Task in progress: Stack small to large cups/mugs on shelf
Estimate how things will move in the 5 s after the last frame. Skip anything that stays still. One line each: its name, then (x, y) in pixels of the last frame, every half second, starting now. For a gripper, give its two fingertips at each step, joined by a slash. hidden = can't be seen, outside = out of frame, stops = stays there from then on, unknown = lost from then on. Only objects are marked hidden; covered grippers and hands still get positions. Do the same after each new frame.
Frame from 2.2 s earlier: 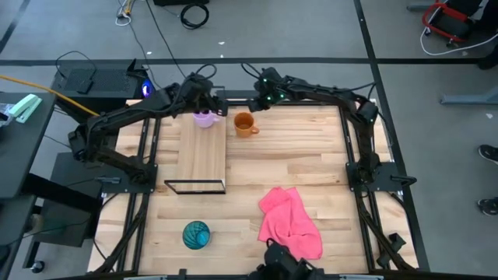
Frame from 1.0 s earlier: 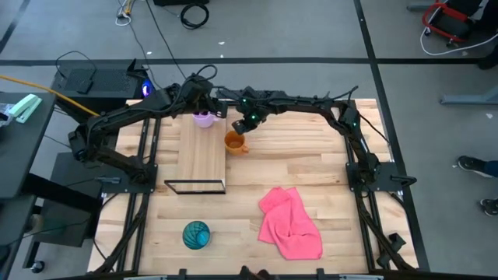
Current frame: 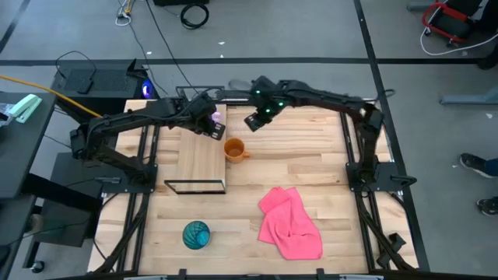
orange mug: (236, 150) (236, 150) (236, 150) (236, 150) (236, 151) (236, 153) (236, 147) (237, 138) (219, 135) (208, 132) (203, 133)
robot's left gripper: (213, 128)/(214, 129) (221, 137)/(222, 137) (220, 141)/(224, 142) (220, 145)/(225, 147) (222, 147)/(227, 149) (225, 148)/(226, 148) (229, 148)/(230, 148) (225, 131)/(225, 131) (204, 127)/(204, 127) (182, 126)/(183, 126) (187, 133)/(188, 133)
robot's right gripper: (251, 127)/(251, 127) (277, 144)/(278, 142) (290, 163)/(291, 161) (293, 170)/(294, 169) (291, 170)/(292, 169) (291, 169)/(292, 168) (291, 168)/(292, 166) (297, 166)/(298, 164) (299, 159)/(300, 158) stops

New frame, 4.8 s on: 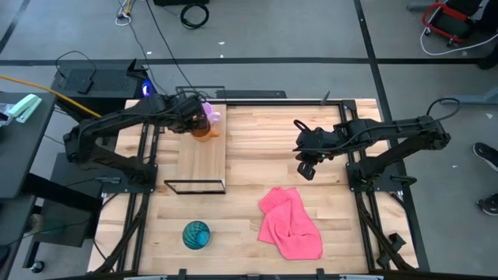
orange mug: (203, 130) (202, 138) (202, 140) (202, 143) stops
robot's left gripper: (189, 127)/(189, 127) (189, 137)/(189, 137) (189, 136)/(189, 136) (190, 138)/(190, 138) (190, 142)/(190, 142) (191, 143)/(193, 143) (190, 141)/(193, 141) (191, 132)/(194, 132) (188, 130)/(190, 130) (176, 136)/(177, 136) (176, 135)/(177, 135)
robot's right gripper: (297, 159)/(297, 158) (297, 159)/(297, 159) (297, 159)/(297, 159) (297, 159)/(297, 159) (297, 159)/(297, 159) (297, 159)/(297, 159) (297, 159)/(297, 159) (271, 167)/(271, 167) (230, 161)/(230, 161) (220, 153)/(220, 153) (221, 152)/(221, 152)

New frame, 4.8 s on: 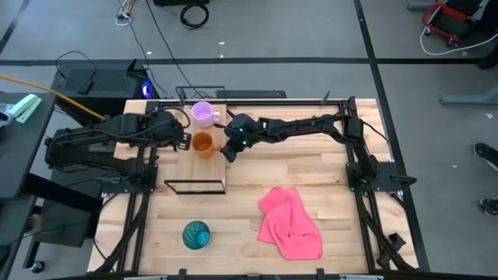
robot's left gripper: (176, 135)/(177, 135) (177, 133)/(178, 134) (186, 133)/(187, 133) (193, 154)/(194, 154) (188, 165)/(188, 165) (180, 209)/(181, 209) (181, 226)/(182, 226) (183, 224)/(187, 225) (184, 227)/(188, 228) stops
robot's right gripper: (221, 151)/(221, 151) (223, 148)/(223, 148) (262, 129)/(263, 129) (288, 143)/(288, 142) (305, 166)/(306, 165) (319, 183)/(319, 182) (321, 188)/(321, 186) stops

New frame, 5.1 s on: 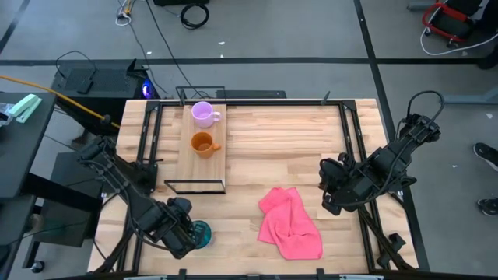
teal translucent tumbler: (198, 234) (206, 212) (215, 189) (221, 163) (216, 154) (205, 160) (196, 164) (193, 165) (195, 166) stops
robot's left gripper: (187, 230)/(187, 230) (190, 230)/(190, 230) (201, 197)/(201, 197) (199, 150)/(199, 150) (201, 146)/(201, 146) (191, 155)/(192, 155) (181, 161)/(181, 161) (180, 163)/(180, 163) (185, 163)/(185, 163) stops

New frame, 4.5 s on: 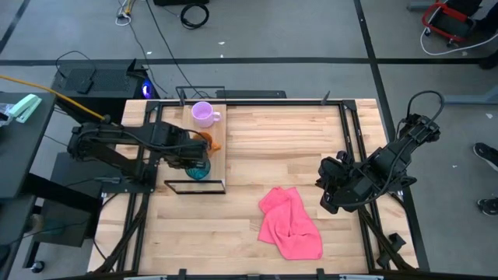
robot's left gripper: (186, 165)/(186, 165) (185, 165)/(187, 166) (184, 165)/(187, 165) (180, 163)/(184, 163) (173, 143)/(177, 144) (172, 130)/(176, 133) stops
robot's right gripper: (317, 185)/(318, 183) (317, 186)/(318, 183) (317, 186)/(318, 183) (317, 186)/(318, 183) (308, 180)/(309, 177) (288, 160)/(290, 159) (243, 158)/(243, 158) (223, 168)/(223, 168) (215, 169)/(215, 169) (212, 167)/(212, 167) (214, 165)/(214, 165)

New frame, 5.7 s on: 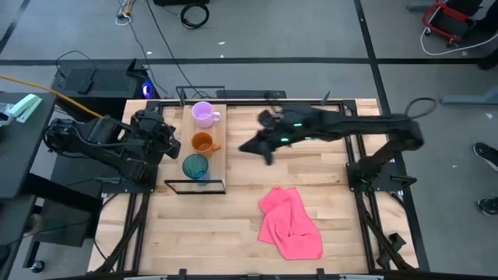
robot's left gripper: (174, 127)/(175, 128) (181, 143)/(182, 143) (211, 146)/(212, 148) (212, 157)/(212, 159) (163, 133)/(163, 135) (157, 134)/(157, 135) (159, 124)/(159, 125) (148, 131)/(148, 133) (133, 130)/(133, 131) (140, 130)/(139, 132) (148, 155)/(147, 157)
robot's right gripper: (237, 150)/(237, 150) (306, 163)/(306, 162) (331, 172)/(330, 171) (342, 169)/(341, 168) (376, 145)/(375, 144) (364, 148)/(363, 147) (348, 157)/(347, 157) (351, 149)/(350, 148) (350, 150)/(349, 150) stops

